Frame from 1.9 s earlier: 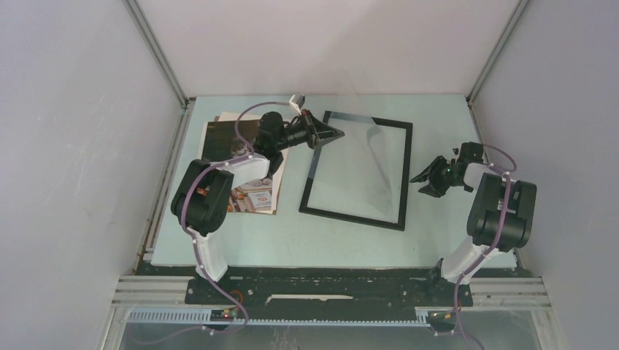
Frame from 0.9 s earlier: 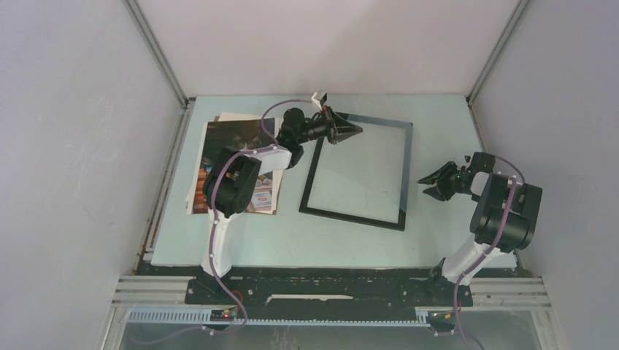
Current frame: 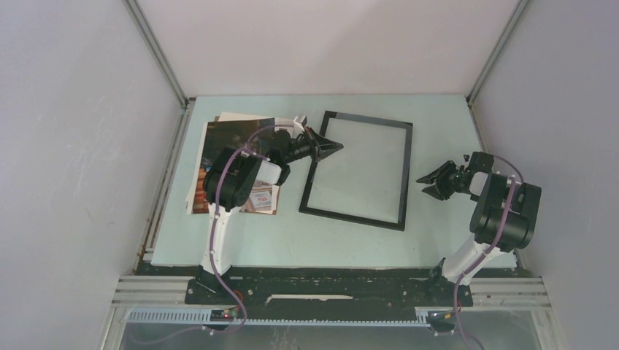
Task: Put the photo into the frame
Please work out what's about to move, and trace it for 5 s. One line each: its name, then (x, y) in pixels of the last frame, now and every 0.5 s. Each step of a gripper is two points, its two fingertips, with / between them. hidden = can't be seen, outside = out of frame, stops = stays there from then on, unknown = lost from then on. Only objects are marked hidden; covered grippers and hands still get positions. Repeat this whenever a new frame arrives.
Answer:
robot's left gripper: (342, 144)/(342, 144) (337, 145)/(337, 145) (337, 144)/(337, 144) (339, 147)/(339, 147) (340, 145)/(340, 145) (339, 148)/(339, 148) stops

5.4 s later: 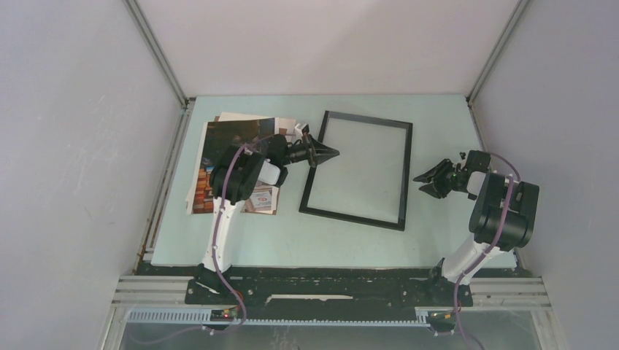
robot's left gripper: (339, 151)/(339, 151) (338, 153)/(338, 153) (338, 153)/(338, 153) (338, 154)/(338, 154) (337, 162)/(337, 161) (334, 164)/(335, 161) (333, 170)/(337, 165) (331, 166)/(338, 162) (334, 162)/(335, 161) (338, 156)/(338, 156) (342, 156)/(342, 156)

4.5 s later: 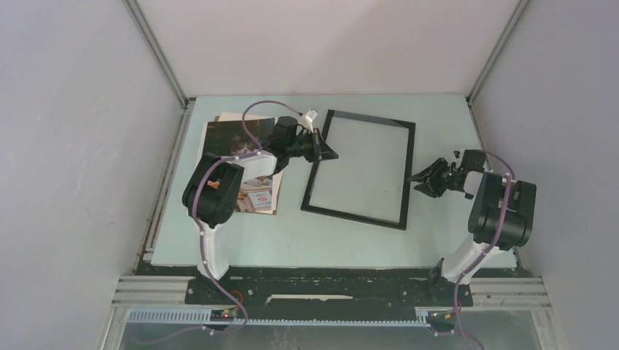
robot's left gripper: (338, 156)/(338, 156) (342, 156)/(342, 156) (346, 148)/(346, 148) (346, 149)/(346, 149) (349, 145)/(349, 145) (348, 151)/(348, 151) (352, 147)/(352, 147) (354, 146)/(354, 146) (351, 150)/(351, 150) stops

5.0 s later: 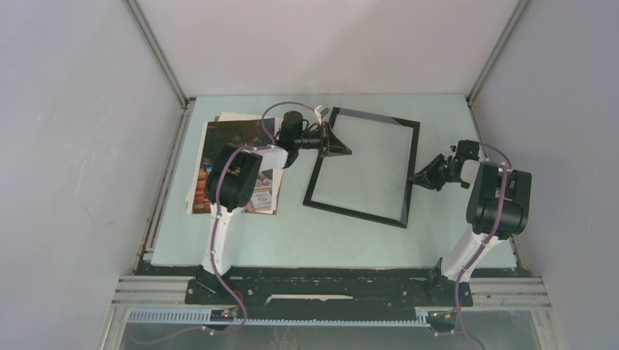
clear plastic sheet: (371, 164) (371, 164) (358, 163) (335, 160) (317, 157) (326, 161) (320, 170) (322, 178) (323, 186) (323, 189) (323, 177)
robot's left gripper: (352, 152)/(352, 152) (352, 151)/(352, 151) (339, 150)/(339, 150) (314, 135)/(314, 135) (285, 133)/(285, 133) (294, 139)/(294, 139) (289, 152)/(301, 152) (277, 185)/(294, 182) (284, 185)/(299, 181) (280, 177)/(295, 174) (283, 164)/(299, 161)
robot's right gripper: (411, 179)/(413, 181) (409, 177)/(413, 182) (403, 166)/(415, 178) (369, 169)/(378, 178) (362, 164)/(367, 169) (364, 158)/(366, 159) (351, 175)/(361, 179) (342, 199)/(352, 205) (340, 220)/(349, 226) (334, 217)/(336, 218) (345, 187)/(345, 187)

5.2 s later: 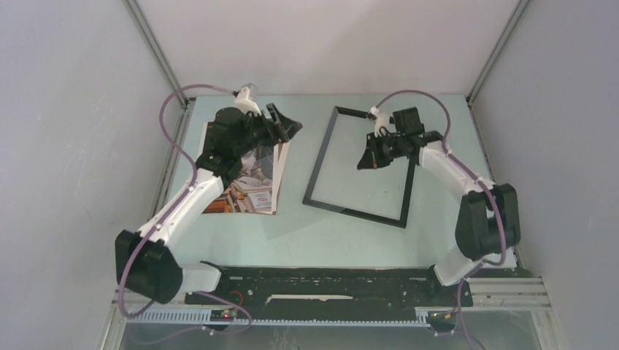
clear plastic sheet: (324, 168) (331, 166) (336, 168) (335, 170) (328, 169) (310, 157) (298, 133) (274, 113) (271, 106) (267, 101) (263, 99)
robot's left gripper: (284, 127)/(300, 124) (294, 104)/(305, 104) (319, 109)/(323, 116) (319, 120)/(319, 122) (316, 119)/(316, 119) (299, 100)/(299, 100) (281, 87)/(281, 87) (263, 64)/(263, 64) (254, 42)/(254, 42) (248, 33)/(248, 33) (239, 30)/(239, 30)
robot's right gripper: (359, 167)/(359, 167) (368, 163)/(368, 163) (372, 161)/(372, 161) (374, 162)/(374, 162) (369, 158)/(379, 149) (402, 134)/(415, 143) (354, 132)/(361, 134) (339, 135)/(343, 135) (320, 138)/(322, 134) (332, 133)/(330, 129) (316, 142)/(312, 134)

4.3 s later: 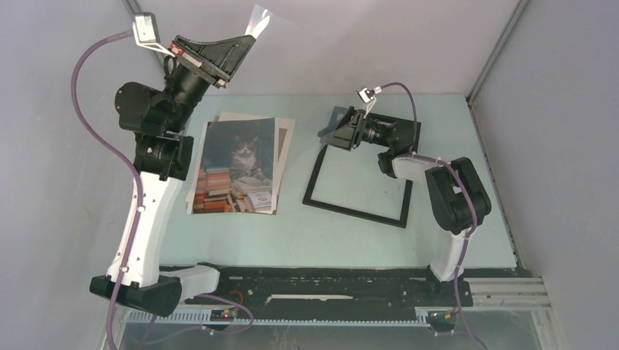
clear plastic sheet: (269, 102) (265, 100) (260, 98) (257, 98) (258, 101) (259, 104) (273, 117) (296, 140) (326, 153) (343, 157) (350, 158)
robot's left gripper: (251, 35)/(251, 35) (239, 31)/(239, 31) (237, 29)/(237, 29) (234, 25)/(234, 25) (208, 21)/(208, 21) (205, 30)/(205, 30) (213, 55)/(214, 46) (234, 108)/(247, 94) (283, 132)/(296, 122) (296, 129)/(309, 121) (306, 138)/(316, 132)
robot's right gripper: (321, 137)/(319, 132) (329, 138)/(326, 132) (306, 137)/(302, 131) (297, 141)/(294, 136) (302, 142)/(299, 139) (306, 139)/(305, 138) (329, 131)/(329, 131) (346, 148)/(346, 148) (368, 157)/(368, 157) (381, 166)/(381, 166) (388, 168)/(388, 168)

